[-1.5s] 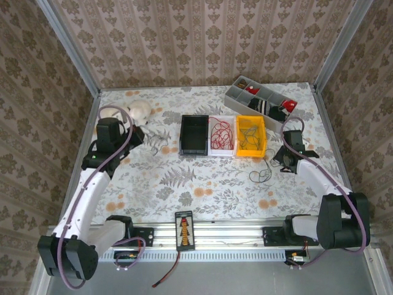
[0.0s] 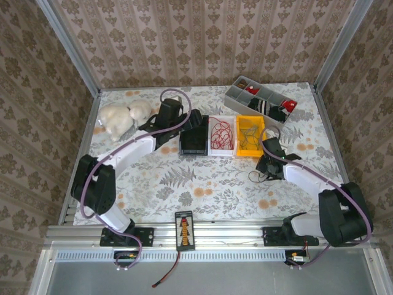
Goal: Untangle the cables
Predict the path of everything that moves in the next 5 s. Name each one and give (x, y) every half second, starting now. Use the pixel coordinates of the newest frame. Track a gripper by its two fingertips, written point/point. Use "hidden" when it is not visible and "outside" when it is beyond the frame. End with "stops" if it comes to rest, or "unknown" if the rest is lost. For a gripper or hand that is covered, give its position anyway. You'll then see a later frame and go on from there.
black bin: (194, 135) (194, 135) (192, 134) (188, 133) (187, 132) (187, 132) (187, 132) (201, 140) (202, 146) stops
white bin: (222, 136) (222, 136) (219, 138) (212, 142) (211, 143) (211, 143) (211, 143) (228, 147) (231, 149) stops
yellow bin: (251, 136) (251, 136) (247, 141) (239, 153) (237, 155) (237, 155) (237, 155) (256, 155) (260, 153) stops
red cable: (221, 135) (221, 135) (219, 136) (212, 141) (211, 142) (211, 142) (211, 142) (228, 146) stops
gray cable: (249, 138) (249, 138) (246, 142) (239, 152) (237, 154) (237, 154) (237, 154) (255, 155) (259, 154) stops
thin black cable: (263, 169) (262, 170) (254, 168) (235, 161) (234, 161) (256, 173) (257, 171) (253, 156) hidden hidden hidden
robot's left gripper: (181, 121)/(197, 116) (174, 133)/(190, 127) (160, 137)/(174, 128) (147, 152)/(160, 141) (147, 151)/(160, 140) (158, 138)/(171, 131) (169, 133)/(181, 128) (186, 146)/(196, 143) (171, 154)/(183, 150) (146, 154)/(159, 146) (136, 157)/(153, 146)
robot's right gripper: (262, 166)/(272, 170) (265, 172)/(270, 174) (261, 165)/(261, 165) (217, 132)/(217, 132) (217, 132)/(218, 132) (259, 161)/(259, 162) (261, 157)/(261, 157) (252, 129)/(253, 129) (204, 130)/(204, 130) (199, 136)/(208, 136) (228, 128)/(242, 129)

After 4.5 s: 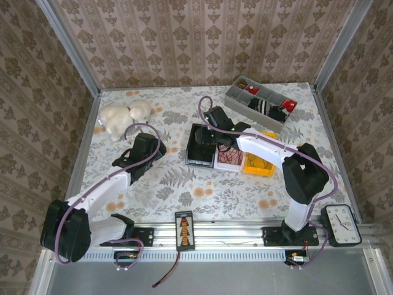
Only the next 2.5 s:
robot's left gripper: (146, 154)/(159, 146) (136, 157)/(154, 146) (94, 158)/(116, 146) (100, 159)/(122, 152) (110, 145)/(131, 141) (113, 141)/(134, 138)
robot's right gripper: (199, 136)/(208, 136) (227, 128)/(241, 128) (271, 143)/(294, 146) (269, 136)/(291, 137) (264, 135)/(285, 136) (264, 135)/(285, 136)

